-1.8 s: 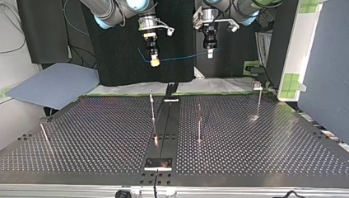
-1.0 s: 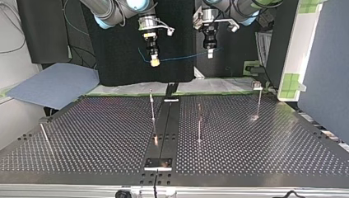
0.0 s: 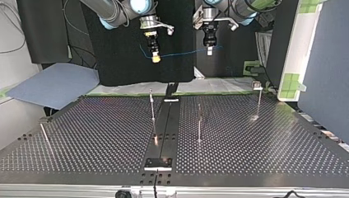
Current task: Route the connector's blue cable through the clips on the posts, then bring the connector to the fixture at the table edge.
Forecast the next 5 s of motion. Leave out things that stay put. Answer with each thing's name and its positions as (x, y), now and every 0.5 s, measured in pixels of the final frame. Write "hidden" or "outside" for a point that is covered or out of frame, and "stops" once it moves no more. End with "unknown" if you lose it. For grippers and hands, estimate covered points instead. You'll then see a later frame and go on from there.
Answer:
blue cable: (177, 54) (179, 58) (181, 62) (182, 66) (182, 76) (181, 83) (181, 91) (177, 98) (175, 103) (174, 106) (173, 106)
robot's left gripper: (210, 54) (210, 54) (208, 53) (212, 57) (215, 68) (215, 82) (221, 89) (219, 101) (218, 108) (218, 114) (216, 118)
robot's right gripper: (157, 59) (157, 59) (158, 63) (162, 68) (158, 77) (152, 84) (149, 95) (144, 104) (140, 109) stops

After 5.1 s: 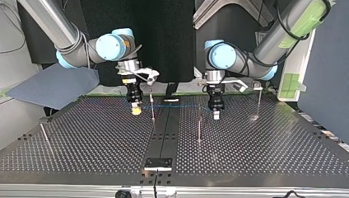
blue cable: (173, 106) (174, 112) (174, 113) (177, 113) (176, 114) (176, 112) (175, 113) (175, 115) stops
robot's left gripper: (217, 118) (220, 125) (225, 131) (224, 139) (225, 138) (224, 135) (225, 130) (224, 123) (217, 116) (215, 101) (212, 96)
robot's right gripper: (138, 109) (135, 111) (133, 116) (133, 120) (133, 123) (134, 122) (134, 122) stops

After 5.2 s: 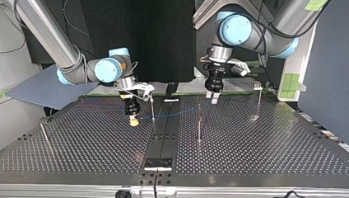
robot's left gripper: (212, 100) (213, 102) (215, 100) (215, 99) (206, 99) (204, 98) (205, 98) (203, 97) (201, 100) (185, 100) (179, 103)

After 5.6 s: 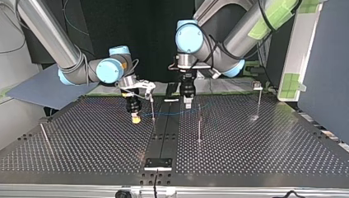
blue cable: (173, 114) (173, 114) (173, 114) (174, 114) (174, 114) (174, 114) (175, 113) (175, 111) (175, 109) (175, 104) (176, 99)
robot's left gripper: (187, 105) (185, 111) (186, 116) (186, 118) (187, 120) (190, 120) (186, 121) (190, 120) (187, 114) (182, 106) (180, 99)
robot's right gripper: (138, 117) (138, 117) (139, 117) (139, 117) (140, 117) (140, 117) (140, 117) (139, 117) (139, 115) (137, 107) (137, 104)

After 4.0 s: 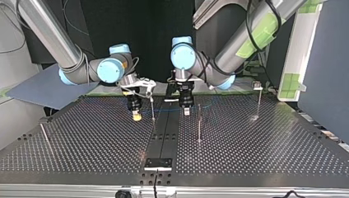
blue cable: (175, 109) (175, 104) (176, 99) (176, 94) (176, 89) (174, 86) (174, 86) (172, 90) (171, 91) stops
robot's left gripper: (187, 114) (182, 106) (180, 99) (176, 93) (175, 90) (175, 87) (173, 88) (172, 90) (170, 92) stops
robot's right gripper: (139, 115) (137, 107) (137, 104) (132, 100) (132, 92) (130, 82) (128, 81) (125, 88) (121, 90) (117, 94) (116, 95)

